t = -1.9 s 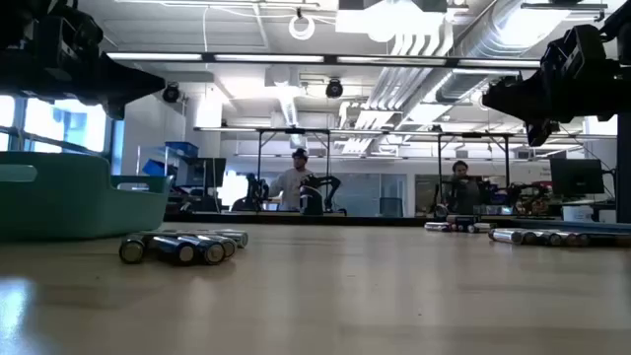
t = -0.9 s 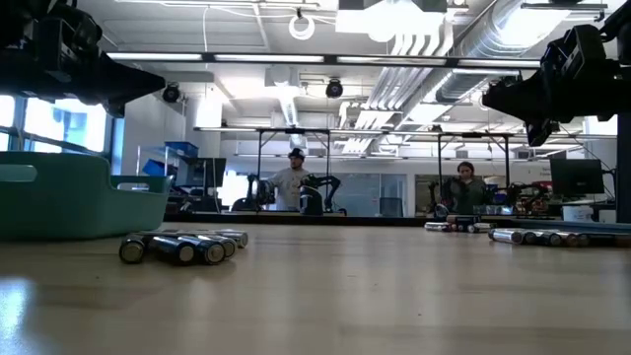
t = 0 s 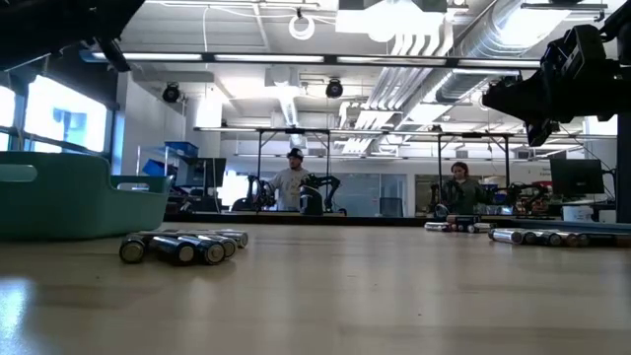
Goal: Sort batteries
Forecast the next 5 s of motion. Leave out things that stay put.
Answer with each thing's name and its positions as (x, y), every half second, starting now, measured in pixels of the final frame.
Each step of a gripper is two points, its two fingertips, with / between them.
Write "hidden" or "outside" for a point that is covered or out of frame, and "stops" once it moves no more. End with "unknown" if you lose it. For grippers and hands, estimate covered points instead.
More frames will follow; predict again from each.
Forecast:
silver and black battery: (225, 237) (225, 237) (225, 237) (225, 237) (226, 237) (228, 237) (231, 237) (232, 236) (236, 236) (252, 215) (190, 158)
silver and black battery: (214, 246) (214, 246) (214, 246) (216, 246) (224, 246) (235, 246) (246, 246) (253, 247) (254, 248) (251, 247) (246, 245)
silver and black battery: (221, 240) (221, 240) (221, 240) (221, 240) (227, 240) (237, 241) (246, 242) (254, 243) (256, 244) (253, 243) (248, 242)
robot's left gripper: outside (263, 41)/(263, 38) (279, 144)/(261, 140) (256, 208)/(230, 207) (246, 240)/(225, 243) (242, 240)/(239, 240) (244, 241)/(244, 241) (257, 206)/(243, 202) (245, 250)/(233, 253) (253, 242)/(251, 243) (233, 121)/(233, 119)

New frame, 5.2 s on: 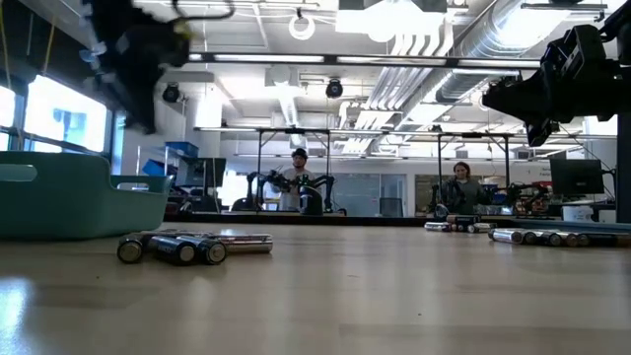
silver and black battery: (245, 245) (242, 244) (240, 243) (239, 243) (239, 243) (239, 243) (238, 243) (241, 242) (242, 218) (158, 113) hidden
silver and black battery: (246, 242) (244, 241) (241, 240) (240, 240) (240, 240) (240, 240) (239, 239) (242, 238) (251, 236) (215, 235) (212, 235)
robot's left gripper: (146, 134)/(148, 133) (102, 203)/(105, 203) (100, 226)/(104, 228) (109, 208)/(115, 213) (207, 147)/(205, 146) (270, 170)/(262, 168) (239, 224)/(232, 224) (240, 252)/(235, 257) (289, 213)/(289, 213) (187, 73)/(188, 72) (112, 187)/(114, 188)

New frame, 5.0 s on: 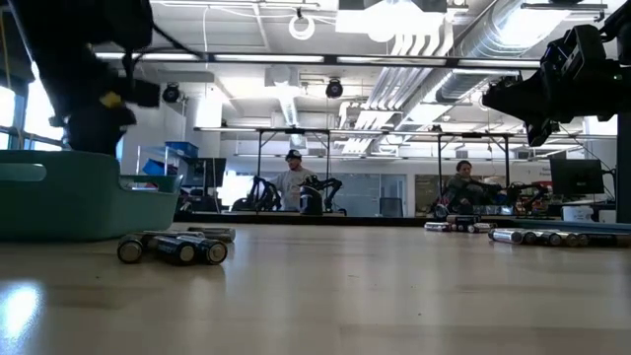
silver and black battery: (212, 235) (210, 235) (210, 235) (210, 235) (210, 235) (211, 235) (214, 232) (210, 163) (190, 79) hidden hidden
robot's left gripper: (112, 187)/(114, 188) (108, 222)/(110, 223) (104, 206)/(109, 211) (226, 101)/(215, 92) (221, 222)/(212, 230) (219, 233)/(213, 238) (216, 249)/(213, 251) (258, 143)/(257, 143) (148, 111)/(149, 110) (105, 200)/(107, 200) (102, 222)/(104, 223)

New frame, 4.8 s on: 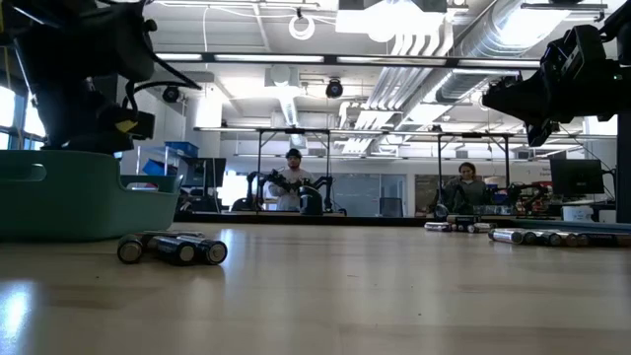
silver and black battery: (180, 239) (180, 239) (180, 239) (180, 239) (180, 239) (180, 239) (180, 239) (183, 230) (196, 188) (209, 146) (171, 122)
robot's left gripper: (103, 215)/(104, 216) (105, 226)/(106, 227) (103, 215)/(108, 219) (204, 115)/(201, 109) (214, 193)/(193, 199) (213, 212)/(196, 221) (210, 215)/(190, 224) (208, 219)/(184, 228) (206, 239)/(185, 249) (228, 221)/(225, 223) (171, 104)/(171, 104)

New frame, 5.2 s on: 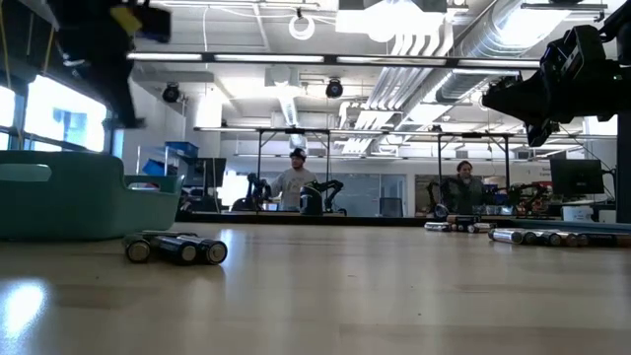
black battery: (202, 249) (202, 249) (202, 249) (202, 249) (202, 249) (202, 249) (202, 249) (204, 249) (215, 248) (225, 247) (222, 232)
robot's left gripper: (135, 127)/(135, 127) (120, 191)/(121, 192) (118, 224)/(118, 225) (126, 217)/(127, 219) (126, 195)/(128, 195) (190, 97)/(188, 82) (267, 51)/(249, 40) (305, 66)/(280, 59) (254, 204)/(209, 220) (251, 243)/(232, 252) (251, 250)/(247, 252)

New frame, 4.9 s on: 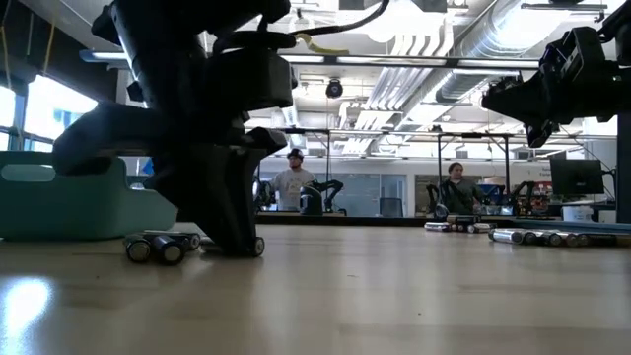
black battery: (234, 246) (177, 177) (121, 108) hidden hidden hidden hidden hidden hidden hidden hidden
black battery: (173, 240) (173, 240) (173, 240) (173, 240) (173, 240) (173, 240) (173, 240) (173, 239) (173, 239) (201, 181) (246, 97)
robot's left gripper: (247, 253)/(239, 257) (271, 127)/(269, 128) (133, 113)/(134, 114) (121, 198)/(122, 199) (116, 216)/(118, 217) (116, 194)/(120, 199) (226, 87)/(212, 80) (215, 202)/(188, 214) (203, 239)/(183, 249) (230, 218)/(228, 220) (213, 89)/(212, 89)

